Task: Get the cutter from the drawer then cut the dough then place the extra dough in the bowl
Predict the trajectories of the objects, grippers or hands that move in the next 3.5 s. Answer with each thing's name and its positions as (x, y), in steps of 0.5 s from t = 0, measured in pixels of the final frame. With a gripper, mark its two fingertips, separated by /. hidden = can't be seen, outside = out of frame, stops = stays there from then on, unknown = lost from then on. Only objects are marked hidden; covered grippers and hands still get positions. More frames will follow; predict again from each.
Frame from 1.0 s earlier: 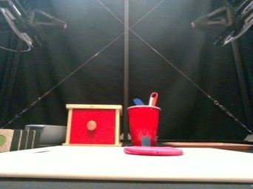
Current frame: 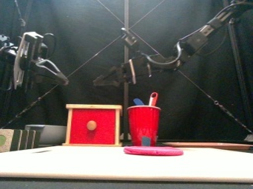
left gripper: (68, 81)/(66, 84) (79, 101)/(77, 103) (88, 110)/(83, 116) (95, 112)/(86, 125) (96, 120)/(88, 132) (99, 124)/(91, 135) (99, 125)/(91, 134) (96, 124)/(88, 134)
right gripper: (94, 82)/(94, 84) (87, 97)/(88, 100) (84, 104)/(85, 106) stops

